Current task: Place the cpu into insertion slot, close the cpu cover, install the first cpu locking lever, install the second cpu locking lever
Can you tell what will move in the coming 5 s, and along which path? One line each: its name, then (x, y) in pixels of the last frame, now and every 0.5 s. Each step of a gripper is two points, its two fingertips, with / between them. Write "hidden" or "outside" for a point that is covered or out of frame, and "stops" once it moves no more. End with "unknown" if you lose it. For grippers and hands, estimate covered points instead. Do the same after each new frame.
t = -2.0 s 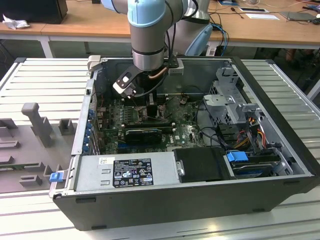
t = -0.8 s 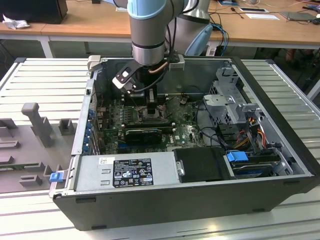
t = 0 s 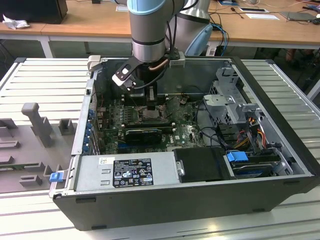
gripper: (151, 110)/(151, 110) (152, 109)/(151, 109) (154, 109)/(154, 109) (155, 107)/(155, 107) (155, 106)/(155, 106) (156, 106)/(155, 106) (157, 105)/(157, 105) (160, 102)/(160, 102) (168, 102)/(167, 102) (174, 102)/(174, 102) (180, 102)/(180, 102)

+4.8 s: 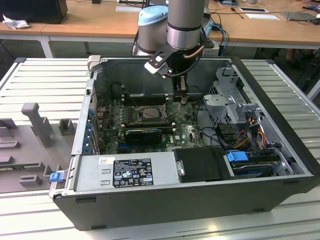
gripper: (177, 102)/(177, 102) (184, 101)/(184, 101) (186, 104)/(186, 103) (183, 104)/(183, 104) (180, 104)/(180, 104) (179, 104)/(179, 104) stops

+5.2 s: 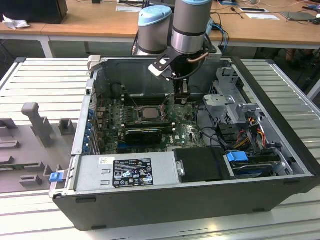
metal CPU socket cover: (169, 104) (168, 104) (168, 104) (167, 104) (166, 104) (165, 104) (164, 104) (163, 104) (157, 107) (151, 113) (151, 113)
gripper: (177, 104)/(177, 104) (177, 104)/(177, 104) (177, 104)/(177, 104) (176, 104)/(176, 104) (175, 104)/(174, 104) (172, 104)/(172, 104) (170, 104)/(170, 104) (168, 104)/(168, 104) (167, 104)/(167, 104) (165, 104)/(165, 104) (164, 105)/(164, 104)

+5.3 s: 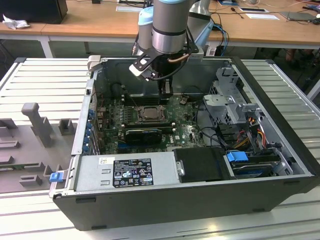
gripper: (163, 105)/(163, 104) (158, 105)/(158, 105) (155, 107)/(155, 107) (153, 107)/(153, 107) (152, 107)/(152, 107) (151, 106)/(151, 106) (151, 102)/(151, 102) (151, 98)/(151, 98) (151, 95)/(151, 95) stops

